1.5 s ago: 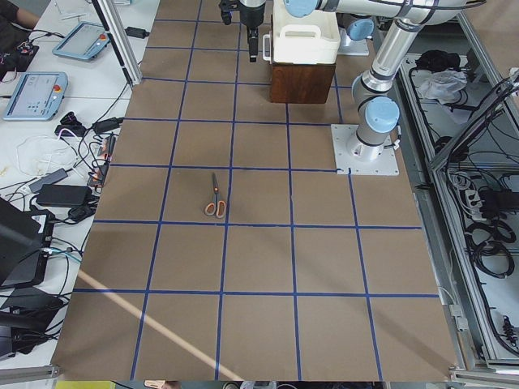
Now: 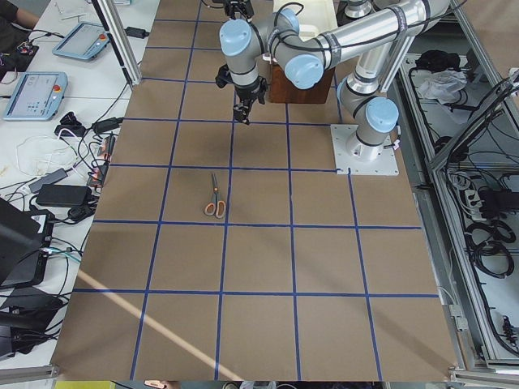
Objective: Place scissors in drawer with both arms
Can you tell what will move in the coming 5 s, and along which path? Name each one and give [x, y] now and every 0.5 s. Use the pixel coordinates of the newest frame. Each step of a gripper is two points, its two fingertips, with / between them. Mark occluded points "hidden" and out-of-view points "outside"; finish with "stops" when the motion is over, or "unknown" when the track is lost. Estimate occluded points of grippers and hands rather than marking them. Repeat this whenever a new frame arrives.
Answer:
orange-handled scissors: [215, 199] [215, 199] [215, 199] [215, 199] [215, 199] [215, 199] [215, 200] [215, 202] [210, 194] [203, 185] [199, 166]
wooden drawer with white handle: [290, 53] [290, 53] [290, 53] [290, 53] [290, 53] [290, 53] [289, 53] [288, 53] [277, 54] [263, 54] [253, 54]
robot's left gripper: [248, 121]/[261, 103] [232, 155]/[254, 143] [214, 183]/[238, 178] [202, 194]/[226, 193] [205, 197]/[228, 197] [208, 198]/[229, 198] [210, 200]/[227, 200] [214, 200]/[222, 200] [210, 197]/[218, 197] [203, 187]/[211, 188] [199, 162]/[208, 163]
robot's right gripper: [250, 28]/[237, 26] [258, 36]/[241, 41] [261, 43]/[245, 49] [261, 45]/[248, 51] [262, 44]/[249, 49] [267, 43]/[254, 49] [270, 46]/[257, 52] [263, 51]/[254, 55] [248, 52]/[245, 53] [234, 54]/[232, 55] [228, 56]/[226, 56]

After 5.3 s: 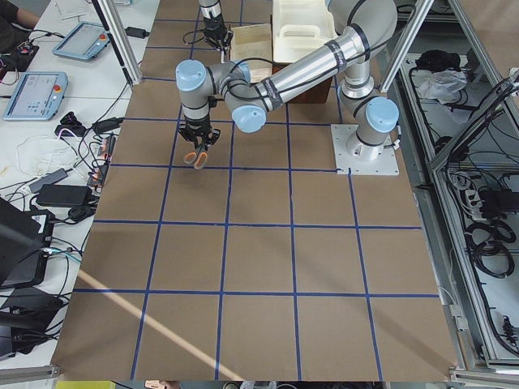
orange-handled scissors: [199, 151] [207, 128] [216, 105] [222, 89] [227, 80] [233, 68] [240, 49] [246, 48] [251, 47] stops
robot's left gripper: [198, 148]/[207, 150] [200, 127]/[208, 129] [214, 97]/[223, 99] [227, 88]/[235, 89] [229, 82]/[237, 84] [230, 60]/[238, 61] [236, 49]/[243, 48] [242, 42]/[250, 42] [251, 48]/[258, 48] [254, 54]/[260, 54] [252, 54]/[259, 54]
robot's right gripper: [226, 56]/[224, 56] [224, 57]/[222, 58] [223, 45]/[217, 45] [222, 27]/[211, 26] [234, 10]/[221, 5] outside outside outside stops

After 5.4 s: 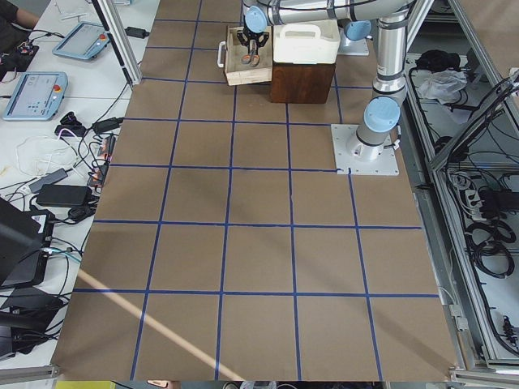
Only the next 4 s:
robot's left gripper: [250, 53]/[257, 54] [249, 56]/[256, 57] [244, 55]/[256, 56] [241, 46]/[257, 47] [236, 45]/[257, 43] [246, 57]/[264, 47] [252, 65]/[262, 49] [252, 65]/[253, 48] [248, 62]/[248, 45]

